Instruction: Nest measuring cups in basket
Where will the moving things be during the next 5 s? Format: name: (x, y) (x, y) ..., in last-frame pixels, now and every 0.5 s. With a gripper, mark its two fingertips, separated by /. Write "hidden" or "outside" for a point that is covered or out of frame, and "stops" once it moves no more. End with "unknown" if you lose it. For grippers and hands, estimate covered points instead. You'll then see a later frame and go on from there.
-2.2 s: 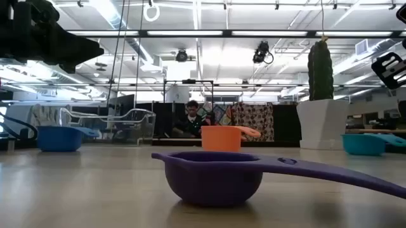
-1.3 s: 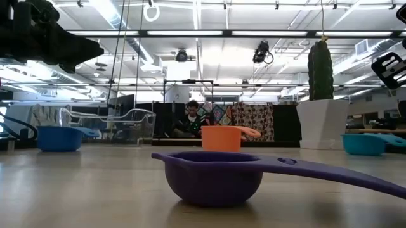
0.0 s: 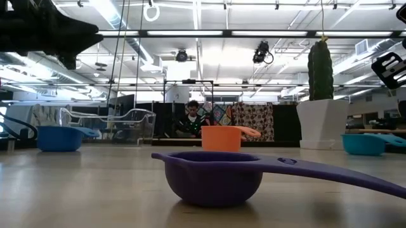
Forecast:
robot's left gripper: (105, 38)/(101, 31) (101, 13)/(98, 6) (93, 27)/(89, 20) (115, 11)/(114, 2) outside (163, 15)/(166, 5) (201, 69)/(199, 66) (217, 108)/(215, 109) (216, 114)/(213, 114) (217, 126)/(214, 128) (220, 139)/(218, 140)

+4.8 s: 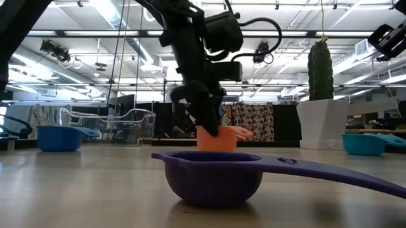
robot's left gripper: (221, 135)/(218, 137) (219, 139)/(219, 139) (217, 140)/(217, 140) (218, 141)/(219, 141) (220, 108)/(220, 107) (157, 62)/(159, 60) (96, 50)/(100, 50) (62, 67)/(62, 67) (57, 65)/(57, 65) (43, 66)/(43, 66) (50, 79)/(50, 78)
robot's right gripper: outside outside outside outside outside (356, 7)/(354, 9) (332, 0)/(332, 1) outside outside outside (251, 9)/(252, 10)

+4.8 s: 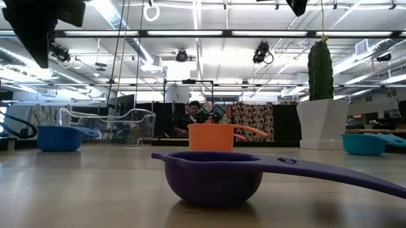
blue measuring cup: (62, 138) (62, 138) (62, 138) (62, 138) (62, 138) (62, 138) (62, 138) (62, 138) (62, 138) (57, 138) (73, 114)
robot's left gripper: (46, 69)/(46, 68) (50, 98)/(50, 97) (56, 99)/(57, 98) (45, 121)/(45, 121) (47, 114)/(47, 114) (53, 113)/(51, 111) (56, 113)/(51, 113) (55, 122)/(51, 123) (55, 129)/(51, 131) (56, 135)/(53, 136) (67, 125)/(67, 125)
robot's right gripper: outside/(255, 0) (248, 16)/(248, 17) (247, 17)/(247, 18) (246, 18)/(246, 19) (246, 18)/(246, 19) (246, 18)/(246, 19) (246, 18)/(246, 19) (246, 19)/(246, 19) (244, 23)/(244, 24) (243, 24)/(244, 24) (248, 10)/(248, 11)

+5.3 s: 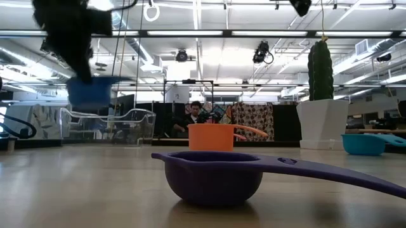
blue measuring cup: (93, 91) (162, 68) (205, 86) (215, 108) (216, 120) (216, 131) stops
robot's left gripper: (93, 85)/(93, 84) (163, 50)/(163, 50) (213, 86)/(213, 86) (216, 103)/(216, 103) (215, 122)/(215, 122) (217, 115)/(217, 114) (191, 82)/(191, 79) (203, 114)/(204, 114) (205, 141)/(206, 141) (225, 137)/(225, 137) (231, 135)/(231, 135)
robot's right gripper: outside (300, 2)/(300, 3) (316, 8)/(316, 8) (319, 5)/(319, 6) (319, 4)/(319, 5) (319, 4)/(319, 5) (307, 32)/(307, 33) (299, 72)/(299, 72) (282, 107)/(282, 107) (272, 126)/(272, 126) (263, 134)/(263, 134)

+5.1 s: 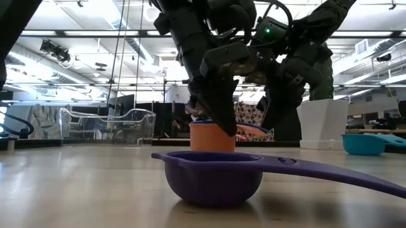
robot's left gripper: (234, 134)/(235, 134) (231, 135)/(231, 135) (195, 72)/(195, 72) (187, 43)/(188, 43) (196, 43)/(196, 42) (191, 52)/(191, 52) (198, 66)/(198, 66) (209, 99)/(209, 98) (216, 113)/(216, 113) (218, 125)/(218, 126) (217, 135)/(217, 136)
robot's right gripper: (261, 134)/(261, 134) (263, 135)/(263, 136) (273, 84)/(273, 84) (288, 54)/(288, 55) (286, 51)/(286, 52) (262, 49)/(262, 49) (250, 66)/(250, 67) stops

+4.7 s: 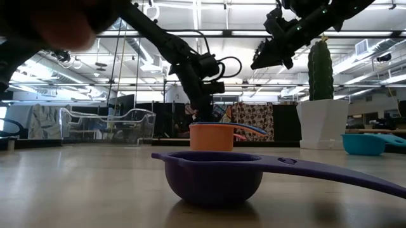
red measuring cup: (220, 139) (220, 139) (217, 137) (212, 117) (202, 70) (207, 85) (213, 100) (218, 115) (217, 120) (216, 125) (214, 129)
robot's left gripper: (217, 128)/(217, 129) (217, 136)/(217, 137) (218, 135)/(218, 135) (212, 117)/(212, 117) (199, 62)/(199, 62) (220, 56)/(220, 55) (222, 86)/(221, 86) (214, 110)/(214, 110) (212, 112)/(211, 111) (208, 101)/(206, 100) (226, 49)/(227, 46)
robot's right gripper: (251, 68)/(251, 68) (251, 68)/(251, 68) (251, 68)/(251, 68) (252, 62)/(253, 62) (280, 51)/(281, 51) (290, 42)/(290, 43) (290, 43)/(291, 43) (290, 42)/(290, 42) (290, 42)/(290, 43) (290, 42)/(290, 43) (321, 53)/(321, 53)

